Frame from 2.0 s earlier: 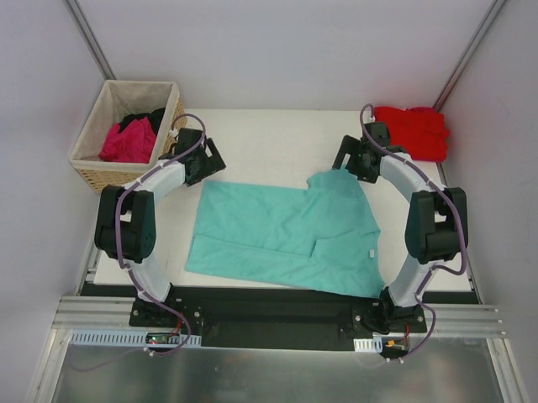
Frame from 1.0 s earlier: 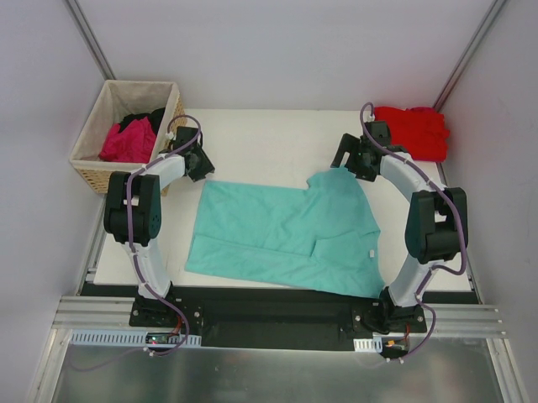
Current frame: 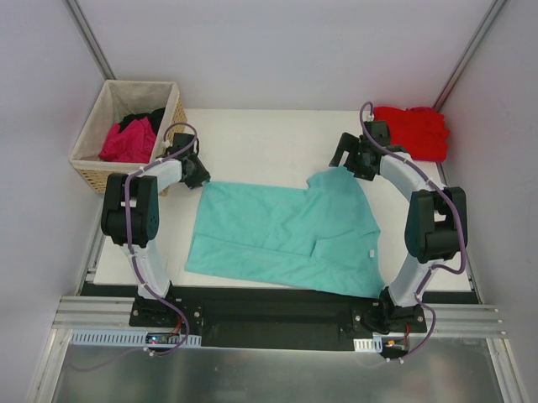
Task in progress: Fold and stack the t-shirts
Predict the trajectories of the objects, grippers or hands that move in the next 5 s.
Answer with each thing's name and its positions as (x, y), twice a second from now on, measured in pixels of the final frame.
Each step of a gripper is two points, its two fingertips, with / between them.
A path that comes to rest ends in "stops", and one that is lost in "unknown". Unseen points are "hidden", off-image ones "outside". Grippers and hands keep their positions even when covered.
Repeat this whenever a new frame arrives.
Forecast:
teal t-shirt: (292, 236) (292, 236) (292, 236) (292, 236) (292, 235) (292, 235) (292, 235) (292, 235) (292, 235) (292, 229) (293, 219)
robot's left gripper: (202, 183)/(208, 180) (207, 180)/(209, 178) (208, 179)/(209, 179) (209, 179)/(210, 179) (209, 179)/(210, 179) (209, 179)/(210, 178) (209, 179)/(210, 178) (209, 179)/(210, 178) (209, 179)/(210, 178) (209, 168)/(210, 168) (206, 168)/(207, 168)
robot's right gripper: (331, 164)/(354, 174) (331, 165)/(354, 175) (331, 167)/(355, 176) (338, 164)/(360, 175) (340, 154)/(359, 164) (345, 158)/(355, 165) (344, 161)/(349, 165) (344, 164)/(345, 165) (345, 166)/(345, 166) (347, 145)/(347, 145) (348, 145)/(348, 145)

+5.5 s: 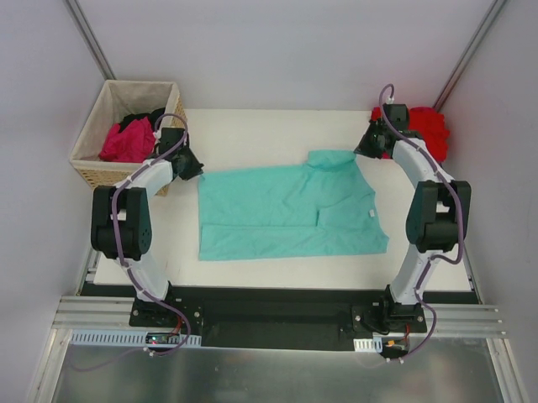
teal t-shirt: (293, 211) (293, 212) (293, 220) (293, 223) (293, 224) stops
robot's left gripper: (201, 171)/(202, 170) (198, 174)/(199, 173) (196, 188)/(197, 187) (196, 190)/(196, 189) (196, 196)/(197, 196) (196, 211)/(197, 211) (184, 215)/(206, 199) (189, 200)/(210, 183) (225, 199)/(248, 188) (226, 212)/(248, 201) (229, 209)/(251, 198)
robot's right gripper: (357, 151)/(357, 151) (365, 158)/(365, 158) (370, 180)/(370, 180) (377, 198)/(377, 198) (372, 217)/(372, 217) (372, 222)/(372, 222) (360, 228)/(383, 239) (352, 187)/(379, 197) (341, 189)/(367, 198) (320, 191)/(346, 196) (310, 197)/(335, 201)

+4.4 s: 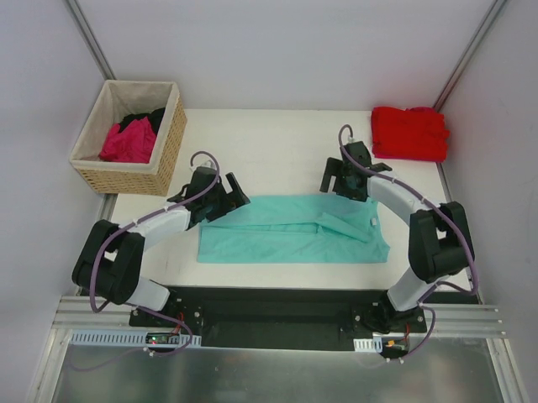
robot's left gripper: (226, 211)/(249, 200) (228, 210)/(250, 199) (230, 208)/(251, 196) (230, 209)/(251, 197) (228, 211)/(249, 200) (228, 212)/(249, 200) (227, 211)/(249, 200) (227, 210)/(249, 199) (227, 210)/(249, 199) (227, 210)/(249, 199) (227, 193)/(250, 184)
robot's right gripper: (324, 190)/(350, 196) (311, 195)/(336, 199) (306, 213)/(332, 216) (298, 219)/(326, 218) (299, 247)/(327, 244) (311, 210)/(341, 211) (305, 218)/(332, 219) (299, 221)/(326, 221) (291, 224)/(318, 222) (290, 231)/(317, 230) (297, 198)/(327, 197)

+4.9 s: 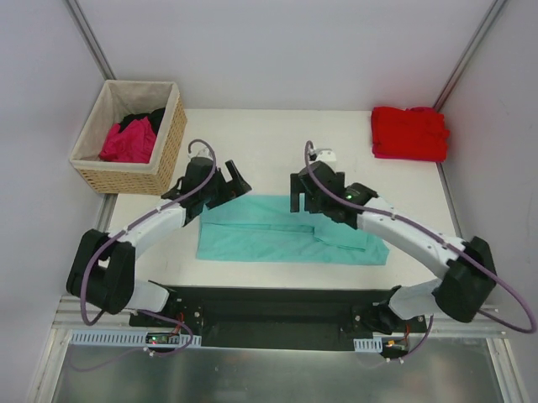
teal t-shirt: (292, 229) (292, 229) (292, 229) (292, 229) (292, 229) (292, 229) (292, 229) (292, 229) (292, 229) (290, 225) (279, 215)
robot's left gripper: (227, 197)/(250, 187) (232, 191)/(253, 187) (226, 206)/(247, 204) (225, 209)/(247, 207) (225, 209)/(247, 207) (226, 209)/(247, 208) (226, 210)/(247, 208) (225, 210)/(247, 208) (224, 205)/(246, 203) (222, 203)/(244, 200) (215, 199)/(236, 194)
robot's right gripper: (296, 202)/(325, 200) (339, 199)/(369, 204) (319, 187)/(346, 193) (324, 192)/(348, 203) (329, 179)/(345, 196) (333, 177)/(341, 197) (337, 177)/(346, 198) (336, 183)/(345, 203) (333, 183)/(344, 203) (327, 177)/(339, 197) (308, 156)/(322, 175)

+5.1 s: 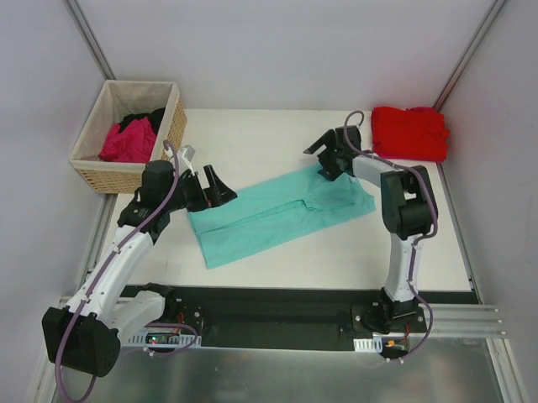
teal t-shirt: (277, 213) (271, 204) (266, 199) (266, 199) (266, 199) (266, 199) (268, 199) (277, 195) (287, 191) (287, 193) (285, 196)
robot's left gripper: (214, 198)/(236, 194) (213, 197)/(235, 191) (216, 195)/(236, 191) (220, 237)/(237, 232) (221, 249)/(238, 241) (220, 255)/(238, 244) (223, 260)/(244, 251) (242, 260)/(265, 256) (283, 251)/(307, 252) (276, 252)/(300, 253) (256, 255)/(282, 257)
robot's right gripper: (305, 153)/(319, 171) (287, 136)/(300, 153) (278, 128)/(292, 142) (310, 122)/(329, 130) (314, 150)/(335, 157) (315, 155)/(337, 162) (317, 160)/(338, 168) (323, 160)/(344, 168) (335, 162)/(356, 170) (338, 165)/(358, 174) (334, 165)/(354, 174)

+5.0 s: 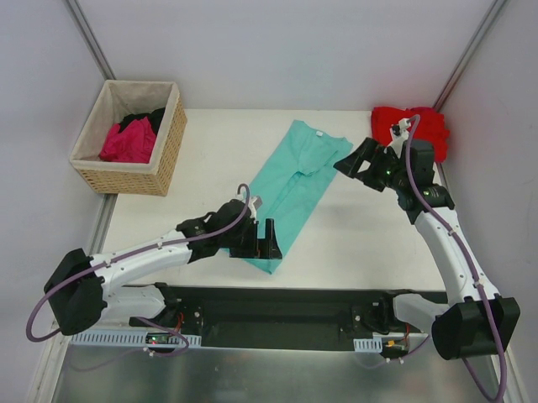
teal t-shirt: (285, 196) (285, 196) (285, 196) (285, 196) (285, 196) (285, 196) (285, 196) (284, 196) (289, 198) (297, 200) (304, 201)
robot's left gripper: (256, 255)/(282, 256) (256, 255)/(282, 256) (242, 252)/(268, 250) (240, 245)/(264, 243) (216, 228)/(241, 220) (209, 230)/(234, 220) (208, 229)/(233, 219) (207, 230)/(231, 220) (207, 232)/(232, 222) (211, 231)/(235, 222) (253, 169)/(277, 165)
robot's right gripper: (335, 165)/(355, 174) (332, 167)/(352, 176) (319, 174)/(339, 181) (279, 225)/(300, 226) (256, 247)/(277, 246) (244, 264)/(266, 262) (245, 269)/(267, 267) (241, 269)/(261, 270) (266, 266)/(288, 270) (299, 267)/(324, 274) (294, 223)/(322, 225)

